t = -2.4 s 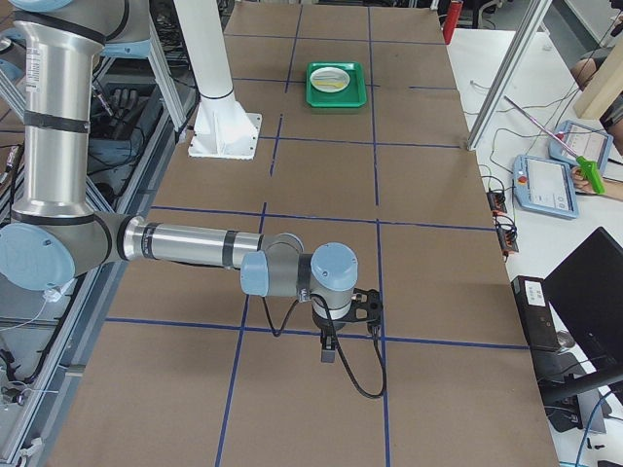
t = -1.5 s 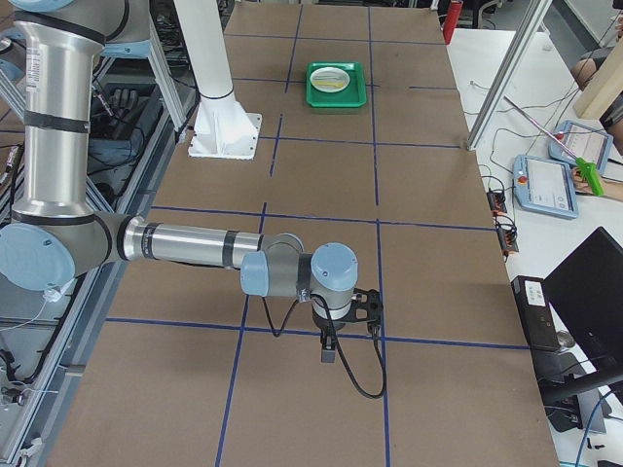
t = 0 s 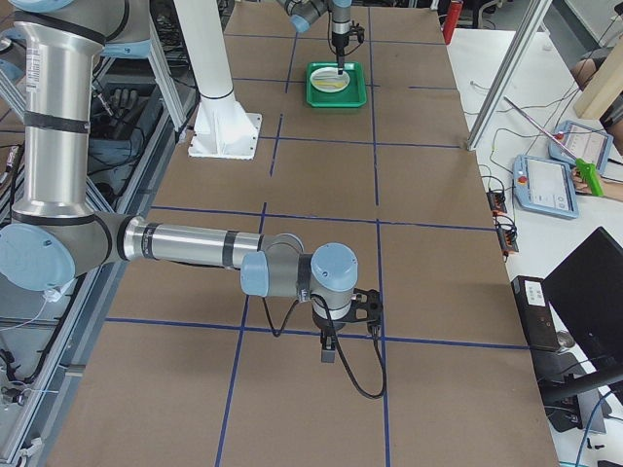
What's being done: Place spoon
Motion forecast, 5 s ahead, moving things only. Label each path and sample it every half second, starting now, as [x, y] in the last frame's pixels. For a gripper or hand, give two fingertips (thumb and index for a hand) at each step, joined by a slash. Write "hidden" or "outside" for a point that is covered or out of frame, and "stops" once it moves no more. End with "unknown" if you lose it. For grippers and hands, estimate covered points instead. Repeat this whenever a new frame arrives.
yellow plastic spoon: [329, 84] [329, 84] [329, 84] [329, 84] [329, 84] [329, 84] [334, 72] [336, 67] [335, 79] [333, 91] [333, 95]
right gripper: [341, 75]/[341, 70] [338, 80]/[338, 75] [335, 85]/[335, 80] [333, 87]/[333, 83] [332, 86]/[332, 83] [331, 86]/[331, 84] [335, 73]/[335, 71] [337, 68]/[337, 66] [336, 80]/[336, 78] [335, 92]/[335, 90] [336, 94]/[336, 91]

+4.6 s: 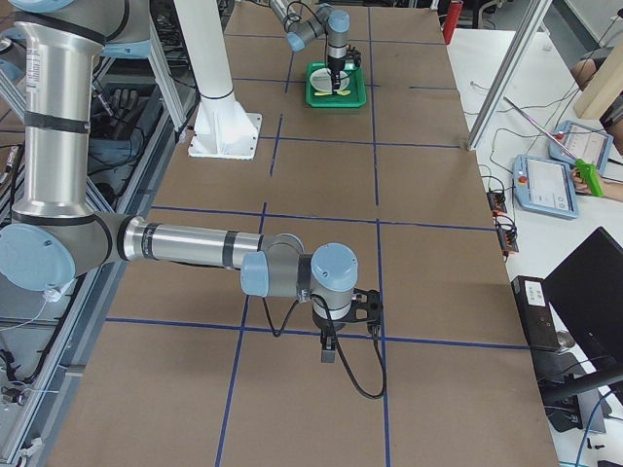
right gripper: [335, 94]/[335, 92] [336, 94]/[336, 91] [337, 94]/[337, 89] [345, 76]/[345, 71] [360, 39]/[360, 35] outside outside outside outside outside outside
human hand: [577, 170]/[573, 183] [578, 168]/[574, 183] [580, 166]/[574, 182] [580, 164]/[575, 182] [580, 163]/[575, 181] [582, 164]/[576, 182] [585, 168]/[579, 183] [600, 177]/[599, 180] [612, 184]/[615, 178] outside outside

